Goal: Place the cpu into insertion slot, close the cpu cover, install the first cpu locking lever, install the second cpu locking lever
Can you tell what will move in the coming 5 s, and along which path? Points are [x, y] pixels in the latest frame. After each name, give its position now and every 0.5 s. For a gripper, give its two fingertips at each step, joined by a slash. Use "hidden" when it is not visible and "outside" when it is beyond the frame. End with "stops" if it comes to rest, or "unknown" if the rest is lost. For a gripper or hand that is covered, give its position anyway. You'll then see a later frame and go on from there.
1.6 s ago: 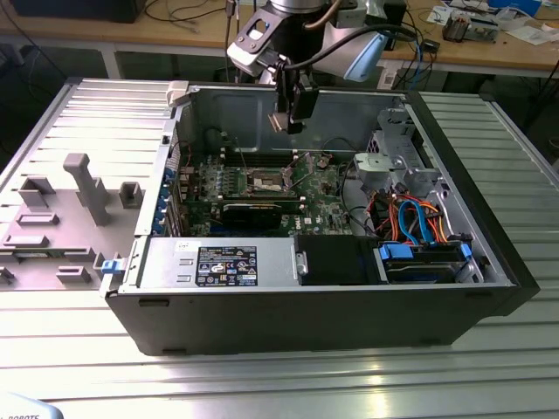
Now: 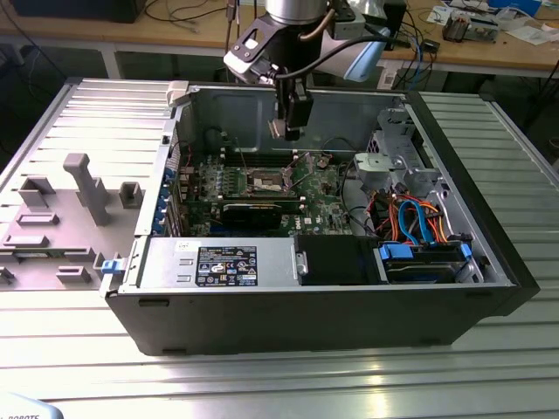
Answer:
silver square CPU: [284, 128] [284, 130] [284, 131] [284, 131] [284, 132] [283, 133] [283, 136] [283, 139] [283, 141] stops
gripper: [290, 139]/[284, 122] [290, 142]/[284, 124] [290, 142]/[284, 125] [290, 143]/[284, 125] [290, 143]/[284, 125] [289, 144]/[283, 127] [288, 151]/[284, 133] [287, 153]/[284, 135] stops

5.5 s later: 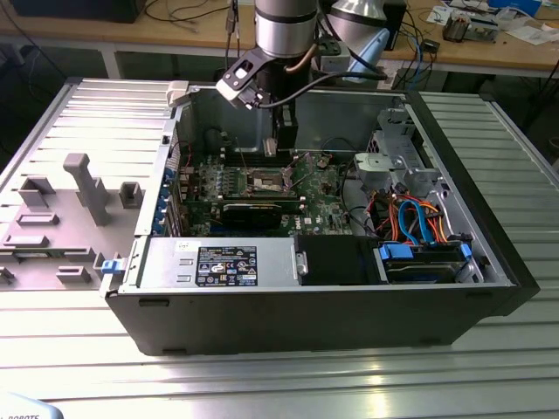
silver square CPU: [279, 148] [276, 153] [274, 156] [273, 159] [273, 162] [273, 163] [273, 163] [272, 164] [270, 169] [268, 175] [268, 177]
gripper: [281, 159]/[278, 142] [277, 164]/[275, 146] [275, 167]/[274, 150] [275, 171]/[273, 154] [274, 173]/[273, 157] [274, 173]/[273, 157] [274, 174]/[273, 157] [274, 174]/[273, 158] [272, 179]/[271, 162] [269, 185]/[268, 168] [269, 187]/[268, 171]

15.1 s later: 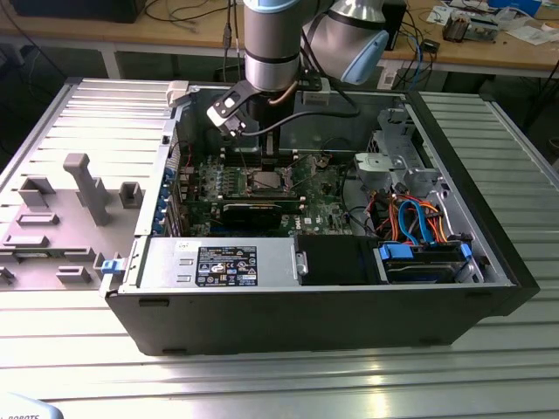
gripper: [268, 170]/[268, 170] [268, 168]/[268, 168] [268, 165]/[268, 165] [268, 164]/[268, 164] [268, 164]/[268, 164] [268, 163]/[268, 163] [269, 162]/[269, 162] stops

